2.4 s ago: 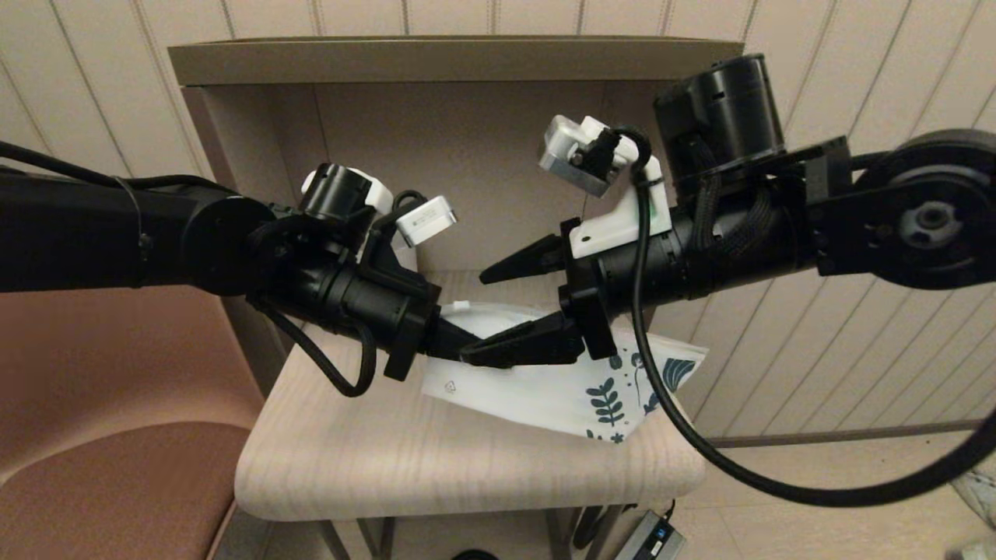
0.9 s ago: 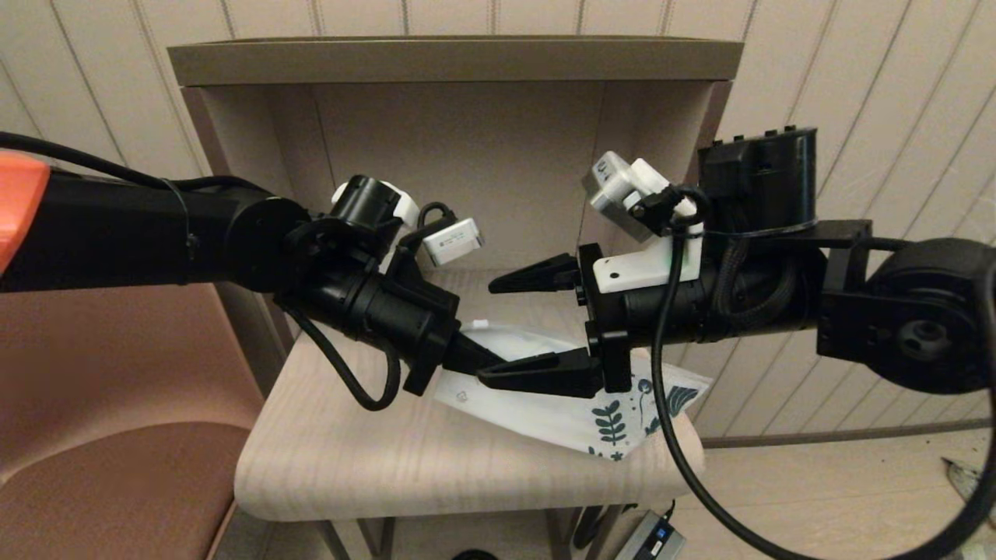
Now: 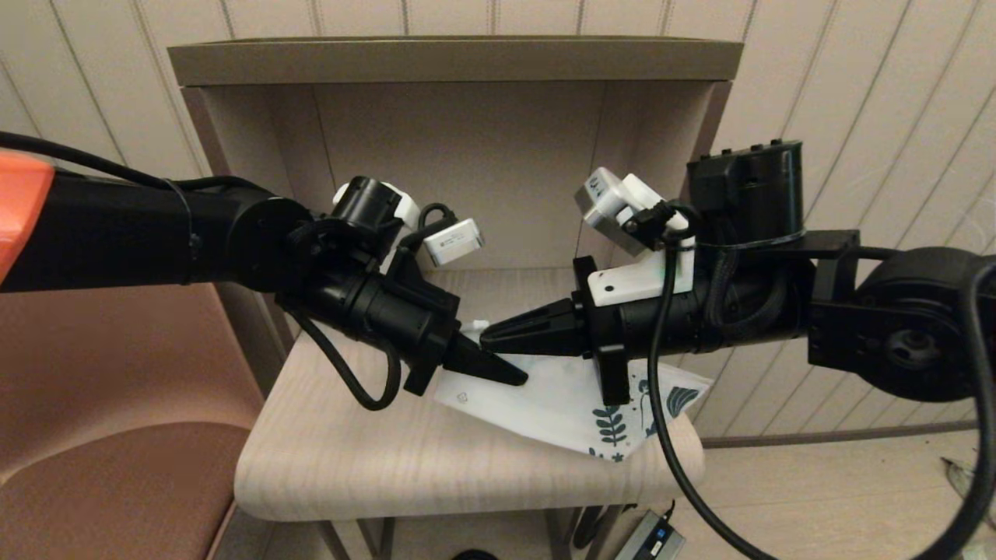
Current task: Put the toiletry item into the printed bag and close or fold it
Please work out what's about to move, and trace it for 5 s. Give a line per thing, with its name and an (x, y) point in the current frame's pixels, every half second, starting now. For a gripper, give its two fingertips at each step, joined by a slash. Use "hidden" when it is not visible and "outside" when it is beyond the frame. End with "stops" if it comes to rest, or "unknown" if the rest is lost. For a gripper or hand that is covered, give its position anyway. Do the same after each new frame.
robot's right gripper: (482, 345)/(483, 342) (482, 347)/(483, 339) (475, 359)/(481, 323) (473, 331)/(474, 328) (475, 328)/(476, 326) (471, 351)/(479, 316) (475, 328)/(476, 325) (475, 326)/(476, 324) (483, 304)/(484, 302) (489, 297)/(490, 295) (491, 303)/(493, 295)

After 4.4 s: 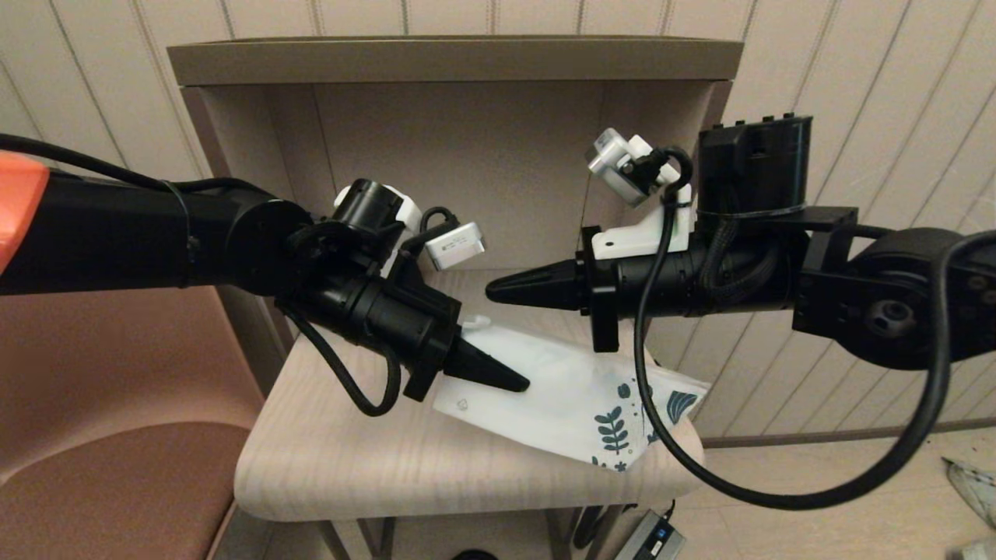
robot's right gripper: (488, 295)/(489, 293) (486, 315)/(496, 286) (492, 297)/(493, 295) (487, 316)/(495, 290) (479, 339)/(495, 284) (476, 360)/(491, 292) (474, 366)/(490, 294) (485, 343)/(487, 318) (486, 332)/(486, 329) (483, 337)/(487, 315) (488, 320)/(489, 318)

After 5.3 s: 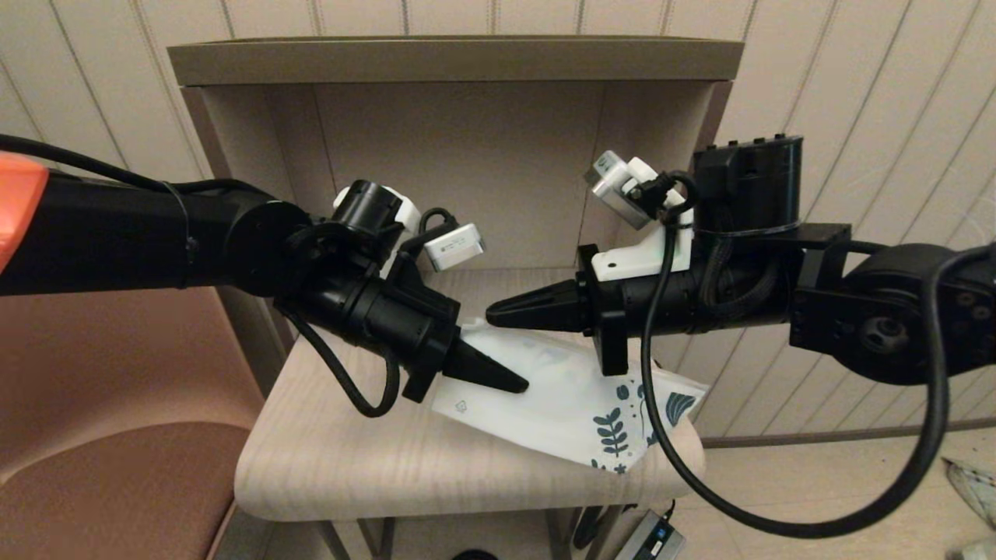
white zip bag with leaf print: (563, 395) (563, 395) (563, 395) (564, 395) (566, 396) (564, 396) (558, 393) (552, 387) (548, 382) (544, 377) (540, 373)
robot's left gripper: (527, 381)/(527, 382) (527, 380)/(527, 382) (527, 379)/(528, 381) (527, 379)/(527, 381) (527, 379)/(528, 381) (527, 377)/(527, 379) (523, 371)/(524, 372) (517, 361)/(517, 363) (512, 360)/(512, 361) (508, 353)/(508, 355) (503, 348)/(503, 350)
robot's right gripper: (488, 318)/(489, 316) (478, 343)/(489, 299) (471, 355)/(487, 295) (473, 343)/(481, 313) (475, 335)/(476, 330) (489, 329)/(490, 324) (504, 337)/(505, 332) (531, 340)/(532, 336) (570, 345)/(571, 341) (614, 357)/(614, 353) (654, 362)/(655, 358)

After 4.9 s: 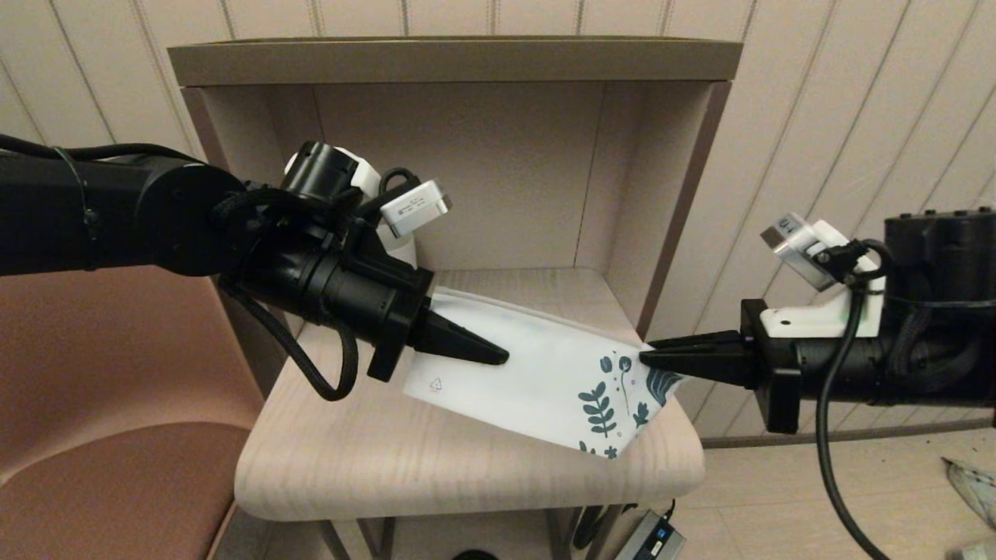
white zip bag with leaf print: (540, 373) (539, 371) (540, 364) (535, 348) (528, 342) (525, 350) (520, 362) stops
robot's left gripper: (503, 349)/(504, 350) (502, 349)/(502, 350) (503, 346)/(503, 348) (505, 332)/(505, 333) (499, 331)/(499, 332) (483, 325)/(483, 326) (475, 306)/(481, 325) (426, 264)/(427, 266) (309, 230)/(309, 231) outside outside
robot's right gripper: (646, 359)/(646, 355) (666, 364)/(666, 360) (670, 354)/(670, 351) (640, 332)/(641, 329) (618, 331)/(624, 314) (649, 312)/(662, 281) (699, 296)/(714, 262) (712, 276)/(712, 275) (774, 284)/(774, 283) (979, 455)/(981, 454) outside

